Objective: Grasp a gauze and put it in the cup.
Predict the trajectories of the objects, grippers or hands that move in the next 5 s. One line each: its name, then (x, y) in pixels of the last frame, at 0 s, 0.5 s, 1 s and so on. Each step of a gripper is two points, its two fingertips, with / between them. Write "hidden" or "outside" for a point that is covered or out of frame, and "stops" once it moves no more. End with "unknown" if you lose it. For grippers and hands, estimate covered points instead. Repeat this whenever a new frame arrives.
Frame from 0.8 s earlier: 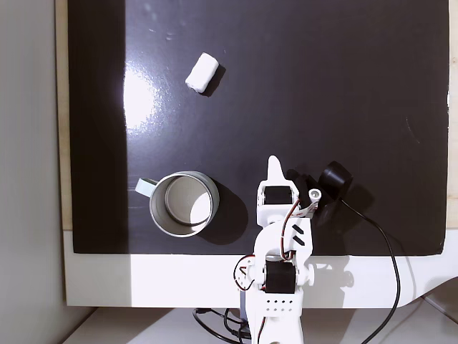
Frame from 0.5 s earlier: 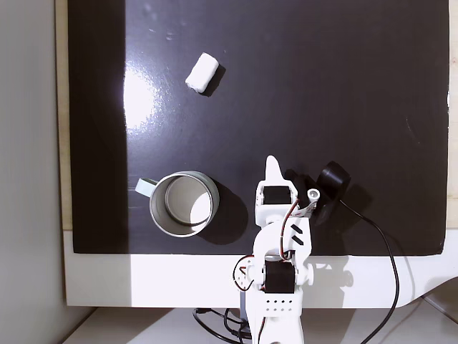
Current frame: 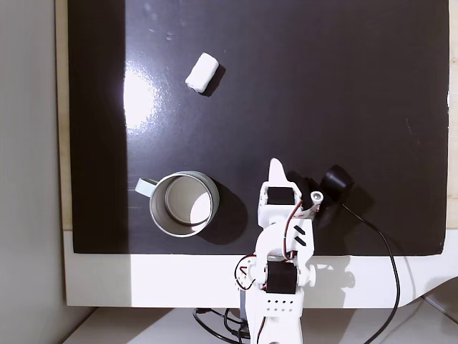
gripper: (277, 160)/(277, 160) (283, 145)/(283, 145) (283, 108)/(275, 84) (250, 90)/(222, 52) (224, 97)/(193, 69) (215, 96)/(192, 76) (216, 92)/(212, 88) (214, 83)/(209, 79) (216, 113)/(211, 108) (211, 189)/(204, 187) (200, 212)/(194, 210)

